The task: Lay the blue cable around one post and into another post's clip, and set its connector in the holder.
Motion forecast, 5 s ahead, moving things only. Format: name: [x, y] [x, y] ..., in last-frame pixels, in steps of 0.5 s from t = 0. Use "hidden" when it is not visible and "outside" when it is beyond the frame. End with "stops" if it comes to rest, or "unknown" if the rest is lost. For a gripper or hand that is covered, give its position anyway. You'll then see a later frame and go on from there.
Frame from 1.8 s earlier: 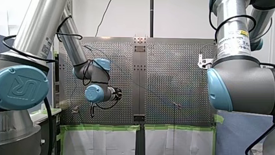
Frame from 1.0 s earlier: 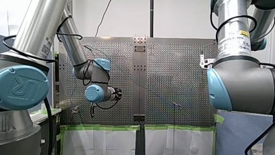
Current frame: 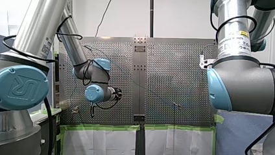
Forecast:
robot's right gripper: [205, 66] [205, 66] [205, 65] [205, 65] [205, 65] [205, 65] [205, 65] [205, 66] [207, 66] [212, 67] [217, 70]

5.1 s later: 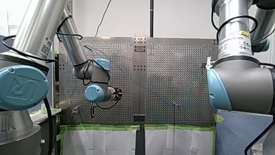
robot's left gripper: [120, 94] [120, 94] [121, 93] [122, 85] [120, 86] [119, 86] [117, 86] [115, 86] [110, 89] stops
robot's right gripper: [219, 70] [218, 64] [209, 69] [196, 71] [188, 74] [178, 76] [168, 84] [157, 88] [156, 91] [160, 91] [150, 91]

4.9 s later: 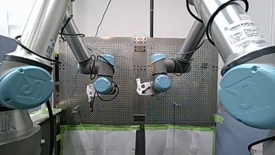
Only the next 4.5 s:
robot's left gripper: [112, 90] [109, 90] [107, 92] stops

